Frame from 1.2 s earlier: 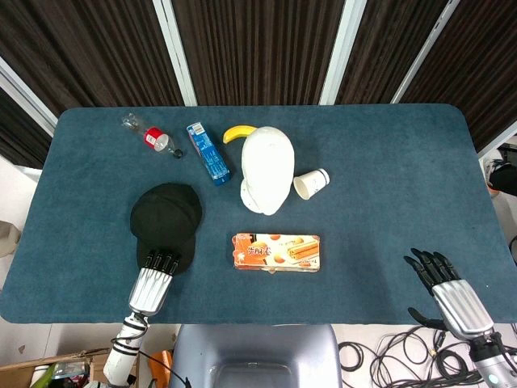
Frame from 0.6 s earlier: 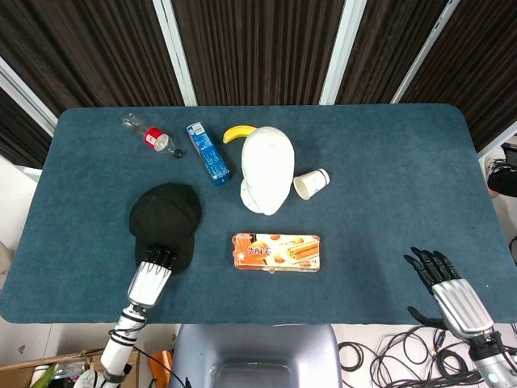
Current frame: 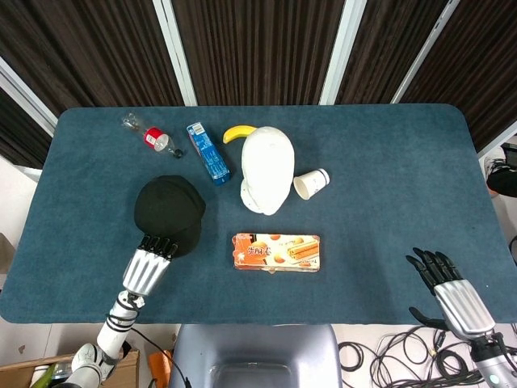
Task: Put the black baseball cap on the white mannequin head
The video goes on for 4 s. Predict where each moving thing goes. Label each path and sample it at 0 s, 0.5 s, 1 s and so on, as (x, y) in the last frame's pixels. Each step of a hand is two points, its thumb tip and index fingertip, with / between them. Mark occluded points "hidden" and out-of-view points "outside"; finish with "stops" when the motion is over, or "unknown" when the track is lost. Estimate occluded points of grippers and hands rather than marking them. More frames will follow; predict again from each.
black baseball cap: (170, 215) (159, 168) (178, 113) (232, 111) (254, 134) (265, 154) (267, 171) (266, 175) (266, 175)
left robot hand: (168, 246)/(175, 245) (146, 209)/(153, 206) (170, 165)/(179, 162) (234, 153)/(243, 149) (259, 175)/(267, 173) (269, 196)/(277, 194) (268, 211)/(280, 203) (232, 227)/(249, 205) (175, 239)/(191, 207)
right robot hand: (410, 309)/(406, 256) (410, 308)/(407, 256) (412, 304)/(410, 252) (416, 298)/(417, 245) (419, 296)/(420, 243) (418, 297)/(418, 244) (417, 298)/(416, 245) stops

